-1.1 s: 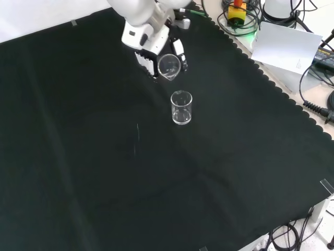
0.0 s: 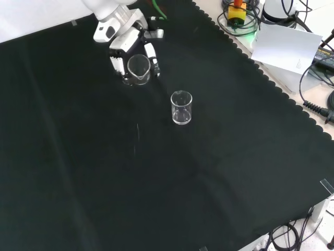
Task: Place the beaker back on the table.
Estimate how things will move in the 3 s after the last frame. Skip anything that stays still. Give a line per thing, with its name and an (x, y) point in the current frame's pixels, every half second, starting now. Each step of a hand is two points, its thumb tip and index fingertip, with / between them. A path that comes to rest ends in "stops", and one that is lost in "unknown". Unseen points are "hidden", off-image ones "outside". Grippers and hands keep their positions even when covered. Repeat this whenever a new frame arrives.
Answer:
clear glass beaker with spout: (139, 70) (130, 81) (126, 92) (123, 99) (124, 105) (122, 101) (120, 97)
white and black robot hand: (157, 75)/(129, 84) (148, 87)/(120, 95) (143, 97)/(116, 105) (140, 104)/(114, 111) (141, 110)/(115, 118) (139, 106)/(110, 115) (137, 101)/(103, 111)

